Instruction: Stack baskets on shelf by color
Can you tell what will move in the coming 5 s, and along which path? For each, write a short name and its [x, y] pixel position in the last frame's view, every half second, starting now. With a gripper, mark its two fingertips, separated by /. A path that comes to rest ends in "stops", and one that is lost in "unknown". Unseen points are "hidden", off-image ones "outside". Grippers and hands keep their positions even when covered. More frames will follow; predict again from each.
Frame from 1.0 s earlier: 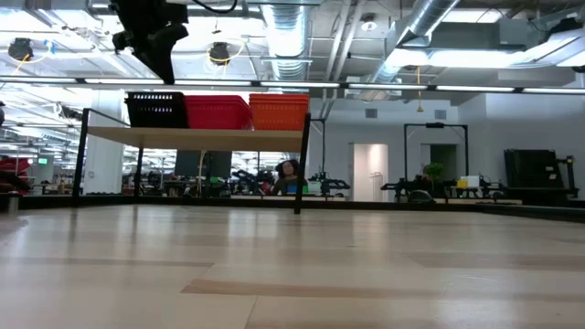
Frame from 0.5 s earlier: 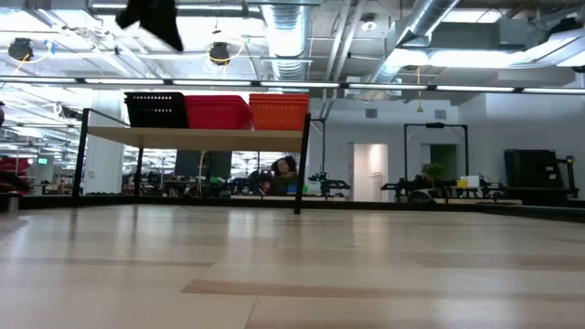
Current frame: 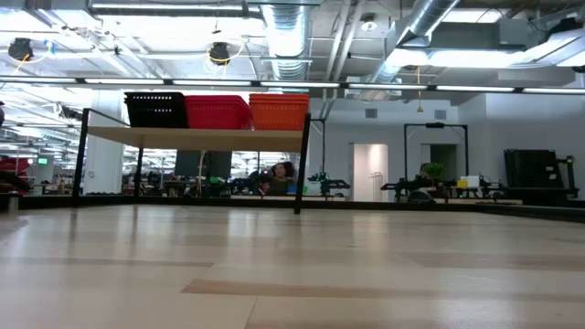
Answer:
robot's left gripper: outside [192, 64]/[192, 64] [182, 100]/[183, 100] [193, 43]/[193, 42] [179, 105]/[179, 105] [187, 72]/[187, 72] [178, 64]/[178, 64] [155, 85]/[156, 85] [156, 94]/[156, 94] [154, 51]/[154, 50] outside

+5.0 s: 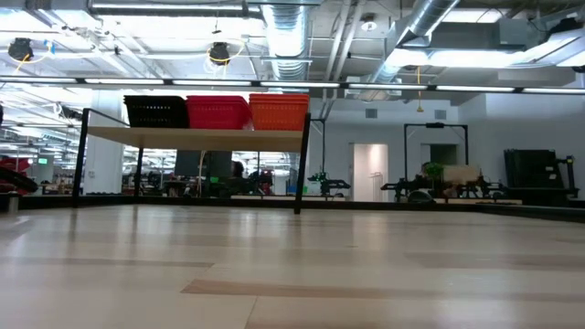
robot's left gripper: outside [163, 4]/[163, 3] [152, 33]/[152, 33] [157, 77]/[157, 76] stops
robot's right gripper: outside outside outside [481, 41]/[478, 47] [466, 78]/[464, 83] [464, 82]/[462, 88] stops

